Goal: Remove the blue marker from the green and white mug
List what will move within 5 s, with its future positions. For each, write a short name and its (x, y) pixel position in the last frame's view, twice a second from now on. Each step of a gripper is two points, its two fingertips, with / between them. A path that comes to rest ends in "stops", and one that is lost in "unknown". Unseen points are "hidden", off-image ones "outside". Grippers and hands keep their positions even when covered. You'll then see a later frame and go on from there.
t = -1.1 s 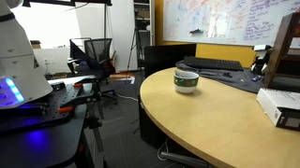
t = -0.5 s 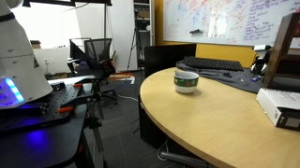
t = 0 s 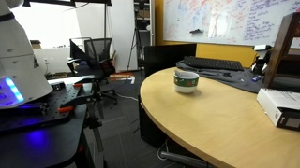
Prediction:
blue marker: (184, 80) (184, 80) (184, 80) (184, 80) (184, 80) (184, 80) (184, 80) (186, 71) (193, 69) (204, 76) (210, 84)
gripper: (143, 9)/(142, 10) (160, 34)/(164, 32) (170, 52)/(177, 49) (178, 63)/(182, 61) (183, 72)/(186, 69) (184, 77)/(187, 74) (180, 82)/(183, 79) (182, 76)/(183, 75) (188, 51)/(189, 50) (200, 62)/(202, 61) (202, 82)/(205, 81)

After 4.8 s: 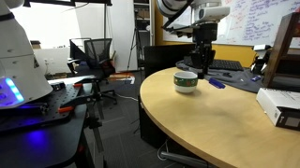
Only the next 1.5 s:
blue marker: (211, 80) (209, 91) (206, 101) (205, 108)
gripper: (202, 79)/(205, 78) (201, 83)/(206, 83) (199, 76)/(213, 78) (198, 30)/(216, 31)

